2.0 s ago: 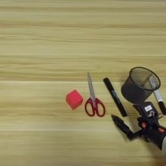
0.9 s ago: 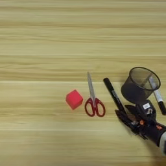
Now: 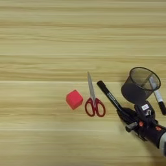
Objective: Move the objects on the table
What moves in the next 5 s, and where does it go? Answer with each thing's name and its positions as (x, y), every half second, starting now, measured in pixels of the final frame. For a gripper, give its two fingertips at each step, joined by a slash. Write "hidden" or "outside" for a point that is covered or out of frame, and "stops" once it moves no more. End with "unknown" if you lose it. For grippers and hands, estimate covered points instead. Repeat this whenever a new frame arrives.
black marker: (112, 99) (114, 98) (117, 85) (133, 76) (144, 73) (153, 74) (157, 76) (160, 78) (161, 79) (159, 79) (158, 78)
black robot gripper: (117, 110)/(122, 108) (121, 110)/(125, 107) (124, 98)/(129, 94) (141, 89)/(146, 85) outside outside outside outside outside outside outside

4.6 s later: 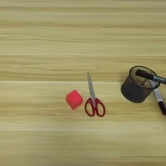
black marker: (159, 79) (158, 78) (158, 77) (160, 76) (154, 83) (153, 80) stops
black robot gripper: outside outside outside outside outside outside outside outside (155, 83)/(164, 57) (127, 68)/(149, 45) (103, 68)/(126, 48)

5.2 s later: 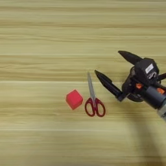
black robot gripper: (95, 70)/(118, 51) (87, 73)/(110, 57) (80, 84)/(101, 68) (71, 93)/(91, 76) (63, 99)/(82, 81) (60, 103)/(78, 85) (60, 105)/(77, 87) (61, 103)/(75, 89) (63, 101)/(73, 90) (64, 100)/(72, 91) (66, 97)/(74, 88)

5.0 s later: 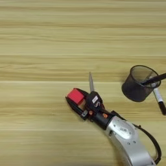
red cube: (76, 97) (85, 86) (96, 80) (103, 81) (107, 82) (107, 82) stops
black robot gripper: (66, 97)/(74, 88) (74, 85)/(84, 78) (87, 77)/(98, 72) (94, 77)/(106, 73) (99, 77)/(110, 74) (99, 77)/(110, 75) (99, 78)/(110, 75) (97, 78)/(111, 75) (94, 78)/(114, 74) (92, 77)/(116, 73) (92, 73)/(116, 68)

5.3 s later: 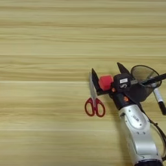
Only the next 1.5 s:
black robot gripper: (93, 68)/(117, 63) (105, 61)/(134, 56) (117, 53)/(150, 49) (146, 59)/(163, 57)

